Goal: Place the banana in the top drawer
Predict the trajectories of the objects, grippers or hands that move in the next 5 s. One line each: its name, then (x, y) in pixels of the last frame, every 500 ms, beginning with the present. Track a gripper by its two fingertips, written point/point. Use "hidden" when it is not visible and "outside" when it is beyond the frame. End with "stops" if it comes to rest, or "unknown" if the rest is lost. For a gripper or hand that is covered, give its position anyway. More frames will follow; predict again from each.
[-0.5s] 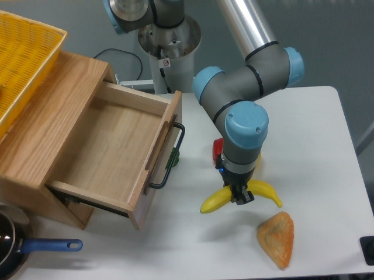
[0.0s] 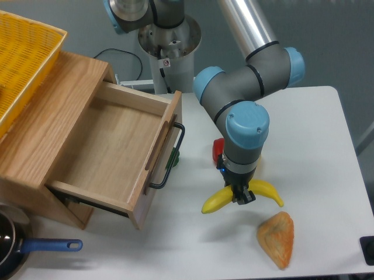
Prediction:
yellow banana: (241, 194) (249, 188) (256, 182) (261, 177) (262, 172) (260, 160) (248, 149) (227, 144) (208, 136) (185, 128) (163, 123)
gripper: (236, 199)/(230, 189) (237, 198)/(231, 188) (250, 190)/(243, 181) (256, 184)/(249, 175) (256, 179)/(248, 170) (255, 172)/(245, 164) (243, 157)/(232, 150) (223, 153)/(211, 147) (202, 147)/(189, 141) (181, 136)/(168, 130) (158, 131)/(144, 125)

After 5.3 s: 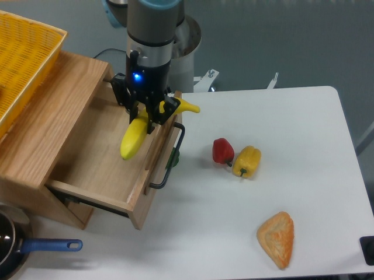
yellow banana: (151, 122) (144, 123) (134, 121) (126, 122) (121, 125) (117, 124) (114, 121) (109, 121) (107, 124) (106, 127) (105, 129)
gripper: (148, 131)/(135, 125) (142, 132)/(129, 126) (129, 130)/(117, 123) (124, 131)/(112, 124) (119, 135)/(106, 128) (116, 134)/(104, 126) (114, 130)/(102, 122) (109, 130)/(96, 122) (107, 134)/(95, 126) (105, 137)/(93, 128) (105, 139)/(91, 130)

